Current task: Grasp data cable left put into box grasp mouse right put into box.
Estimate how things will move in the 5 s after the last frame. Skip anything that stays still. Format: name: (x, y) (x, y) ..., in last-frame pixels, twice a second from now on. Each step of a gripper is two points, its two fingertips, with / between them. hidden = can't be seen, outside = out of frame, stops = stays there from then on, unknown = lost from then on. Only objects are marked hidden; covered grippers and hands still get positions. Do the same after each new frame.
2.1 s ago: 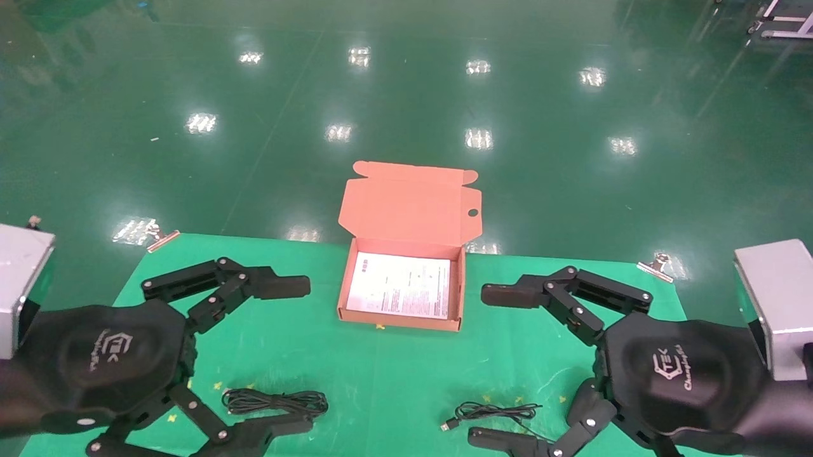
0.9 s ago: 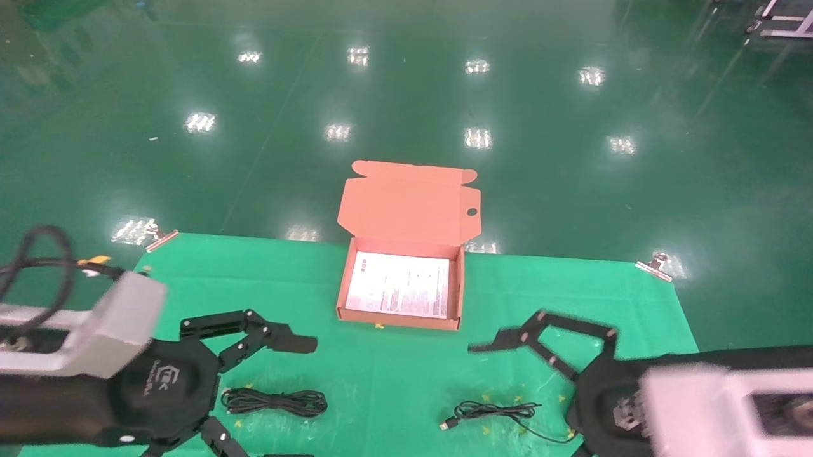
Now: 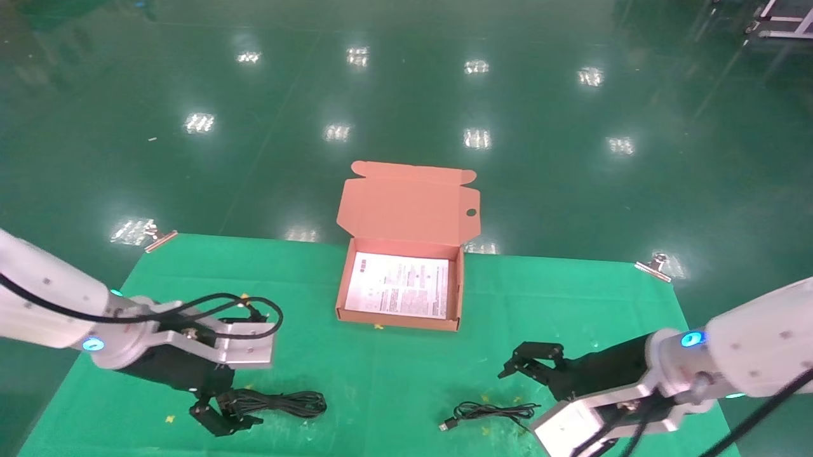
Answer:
black coiled data cable: (274, 402) (274, 402) (274, 402) (274, 402) (274, 402) (276, 401) (278, 395) (279, 386) (279, 357) (278, 288) (289, 212)
black wired mouse: hidden hidden hidden hidden hidden hidden hidden hidden (563, 392) (539, 332) (484, 217)
robot's left gripper: (264, 429)/(275, 370) (273, 434)/(278, 381) (277, 438)/(279, 388) (271, 432)/(272, 384) (272, 429)/(273, 386) (275, 423)/(275, 396) (276, 415)/(276, 405) (276, 411)/(276, 404) (275, 370)/(275, 364) (274, 301)/(274, 295) (283, 225)/(283, 219)
robot's right gripper: (544, 444)/(508, 388) (536, 453)/(506, 399) (531, 456)/(506, 404) (532, 448)/(509, 398) (530, 445)/(510, 401) (523, 435)/(512, 410) (518, 427)/(515, 419) (519, 422)/(518, 419) (531, 376)/(531, 373) (531, 280)/(531, 277) (463, 160)/(463, 157)

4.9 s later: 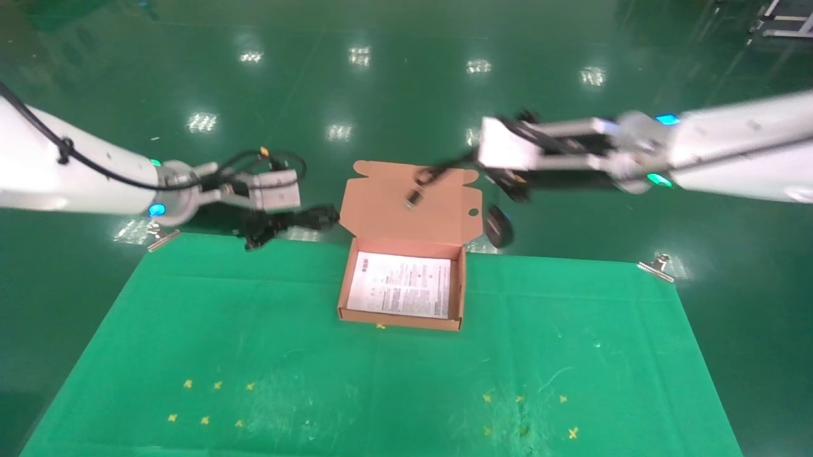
black coiled data cable: (288, 220) (292, 163) (282, 170) (241, 192) (215, 198) (218, 205) (228, 215) (270, 227) (335, 238) (400, 250) (399, 272)
black wired mouse: (498, 226) (396, 160) (431, 175) (405, 230) (398, 281) (393, 299) (401, 301) stops
robot's left gripper: (282, 235)/(282, 229) (285, 180)/(284, 174) (272, 184)/(271, 178) (229, 206)/(229, 200) (205, 212)/(204, 206) (202, 215)/(201, 209) (208, 220)/(207, 214) (293, 238)/(293, 232) (362, 235)/(361, 229) (390, 250)/(390, 245) (391, 251)/(391, 242)
robot's right gripper: (475, 175)/(475, 172) (401, 95)/(401, 92) (393, 97)/(394, 94) (384, 168)/(384, 165) (369, 220)/(370, 218) (400, 256)/(401, 254) (404, 259)/(406, 255) (441, 219)/(449, 202) (490, 214)/(508, 177) (500, 222)/(523, 176) (501, 221)/(524, 174)

